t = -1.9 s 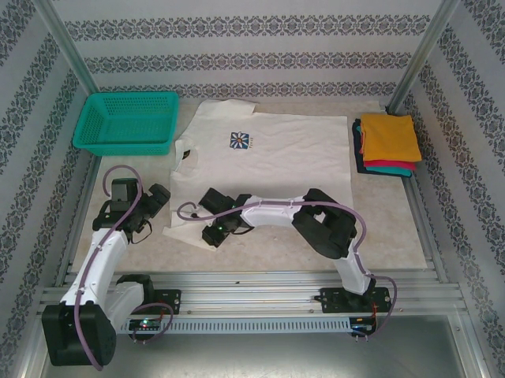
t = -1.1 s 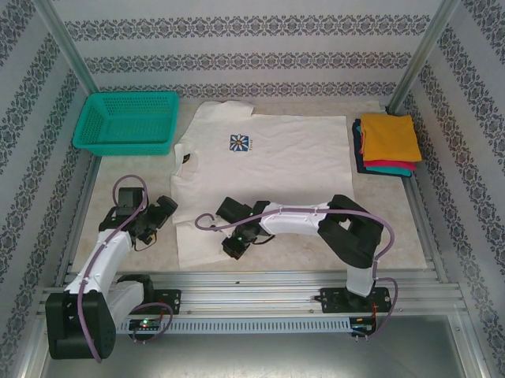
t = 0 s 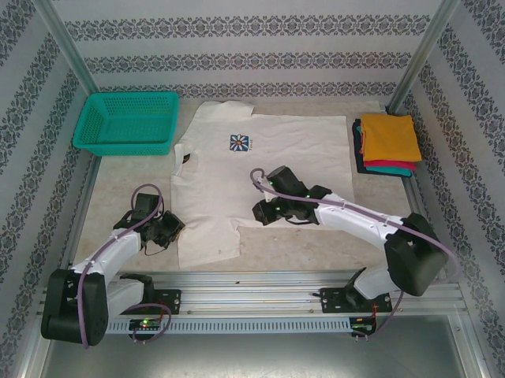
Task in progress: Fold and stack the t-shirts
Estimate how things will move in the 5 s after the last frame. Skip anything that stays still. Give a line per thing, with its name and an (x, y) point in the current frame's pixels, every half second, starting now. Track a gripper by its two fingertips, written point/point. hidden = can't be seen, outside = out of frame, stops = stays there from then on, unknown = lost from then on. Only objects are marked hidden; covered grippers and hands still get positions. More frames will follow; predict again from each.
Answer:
white t-shirt with flower print: (255, 176) (255, 176) (255, 176) (255, 176) (255, 176) (255, 176) (255, 174) (257, 161) (259, 156) (260, 154) (262, 151)
robot's left gripper: (181, 229)/(183, 227) (182, 227)/(182, 227) (181, 225)/(181, 225) (181, 224)/(181, 224) (181, 224)/(181, 224) (182, 224)/(182, 224) (180, 216)/(180, 216) (181, 185)/(181, 185) (182, 163)/(182, 163) (186, 149)/(186, 149) (187, 145)/(187, 145)
robot's right gripper: (255, 214)/(256, 213) (329, 207)/(341, 214) (349, 228)/(356, 234) (349, 227)/(355, 233) (349, 226)/(356, 233) (354, 226)/(355, 227) (358, 221)/(358, 221) (364, 200)/(364, 200) (364, 183)/(364, 183) (363, 170)/(363, 170) (360, 168)/(360, 168)

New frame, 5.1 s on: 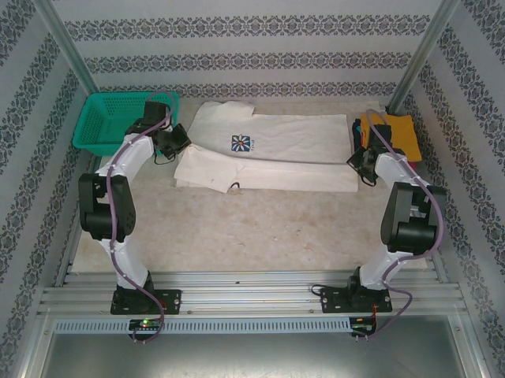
robot's left gripper: (187, 144)/(187, 144) (188, 146)/(188, 146) (188, 144)/(188, 144) (189, 143)/(189, 143) (190, 138)/(190, 138) (189, 142)/(192, 139) (186, 148)/(207, 135) (200, 169)/(219, 160) (199, 171)/(218, 162) (197, 187)/(217, 178) (186, 190)/(207, 180)
robot's right gripper: (359, 167)/(359, 167) (356, 162)/(356, 162) (355, 160)/(355, 160) (354, 158)/(354, 158) (353, 155)/(354, 155) (349, 152)/(356, 157) (324, 149)/(339, 157) (296, 171)/(307, 175) (316, 179)/(325, 184) stops

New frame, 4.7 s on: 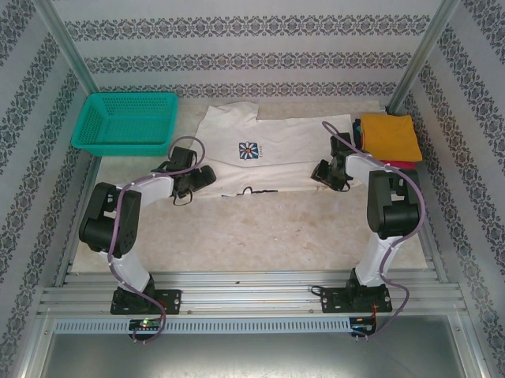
white t-shirt with flower print: (271, 154) (271, 154) (271, 159) (270, 167) (269, 169) stops
robot's left gripper: (190, 188)/(210, 178) (193, 182)/(215, 173) (203, 188)/(224, 179) (197, 202)/(218, 192) (178, 193)/(202, 180) (173, 198)/(197, 186) (174, 199)/(198, 187) (174, 199)/(198, 187) (175, 200)/(198, 189) (178, 200)/(201, 189) (192, 196)/(211, 186)
robot's right gripper: (317, 179)/(326, 184) (318, 177)/(328, 182) (316, 178)/(326, 184) (316, 201)/(327, 206) (248, 195)/(256, 197) (238, 195)/(245, 196) (241, 199)/(246, 200) (244, 197)/(244, 197) (246, 190)/(246, 190) (244, 179)/(245, 179) (254, 178)/(266, 179)

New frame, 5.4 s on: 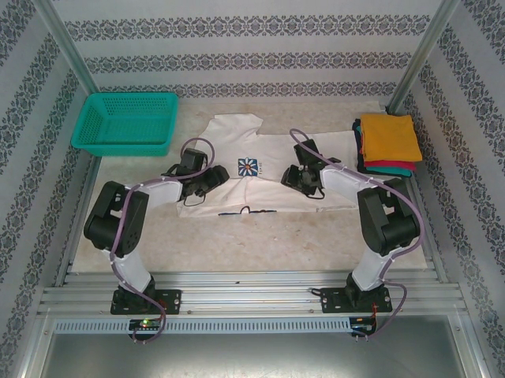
white t-shirt with flower print: (269, 171) (270, 170) (269, 170) (269, 170) (269, 170) (268, 173) (266, 179) stops
robot's left gripper: (212, 185)/(225, 177) (212, 184)/(227, 175) (210, 184)/(225, 175) (210, 184)/(225, 175) (210, 184)/(225, 175) (206, 191)/(221, 182) (195, 204)/(213, 194) (195, 145)/(218, 137) (196, 139)/(211, 138) (195, 144)/(208, 144) (196, 145)/(211, 145)
robot's right gripper: (286, 182)/(297, 186) (284, 172)/(294, 178) (285, 170)/(295, 176) (287, 176)/(297, 182) (300, 162)/(310, 169) (305, 188)/(316, 194) (311, 213)/(323, 220) (304, 172)/(316, 178) (307, 169)/(318, 175) (307, 174)/(318, 180) (295, 167)/(306, 172)

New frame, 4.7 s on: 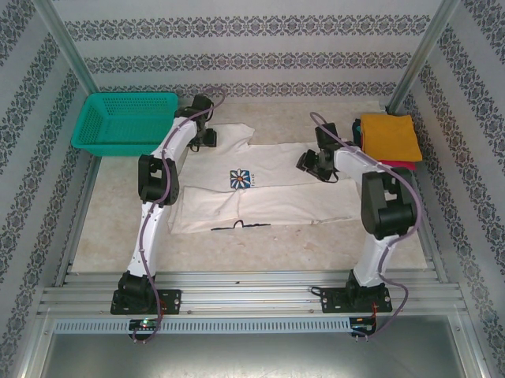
robot's left gripper: (195, 144)/(209, 145) (196, 143)/(212, 143) (196, 138)/(213, 138) (197, 137)/(214, 137) (199, 139)/(213, 139) (200, 139)/(211, 139) (201, 140)/(207, 139) (202, 141)/(209, 141) (206, 142)/(206, 142) stops
robot's right gripper: (301, 168)/(313, 174) (296, 167)/(306, 172) (308, 174)/(316, 175) (318, 176)/(326, 176) (319, 169)/(327, 170) (319, 172)/(327, 173) (318, 170)/(326, 171) (317, 169)/(325, 170) (316, 168)/(324, 170) (339, 146)/(347, 150) (343, 134)/(350, 138)

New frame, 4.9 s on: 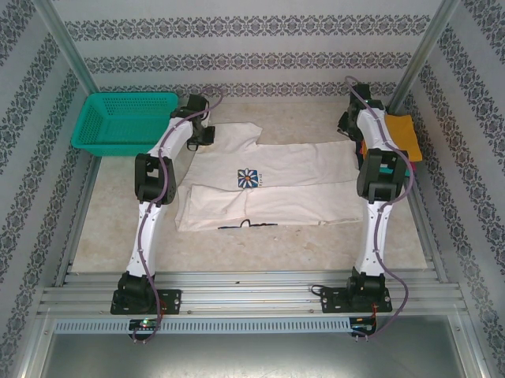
white t-shirt with flower print: (271, 181) (271, 182) (271, 182) (271, 182) (270, 182) (270, 181) (270, 183) (270, 187) (269, 194) (268, 199) (267, 202)
robot's left gripper: (207, 142)/(207, 142) (204, 144)/(204, 144) (202, 145)/(202, 145) (203, 144)/(203, 144) (202, 141)/(202, 141) (200, 130)/(200, 130) (194, 140)/(194, 140) (191, 148)/(191, 148) (188, 162)/(188, 162) (186, 172)/(186, 172) (187, 197)/(187, 197)
robot's right gripper: (345, 133)/(352, 137) (338, 136)/(345, 140) (344, 136)/(352, 142) (347, 141)/(350, 144) (345, 144)/(345, 144) (349, 135)/(349, 135) (352, 145)/(352, 145) (361, 154)/(361, 154) (366, 167)/(366, 167) (366, 180)/(366, 180) (364, 185)/(364, 185)

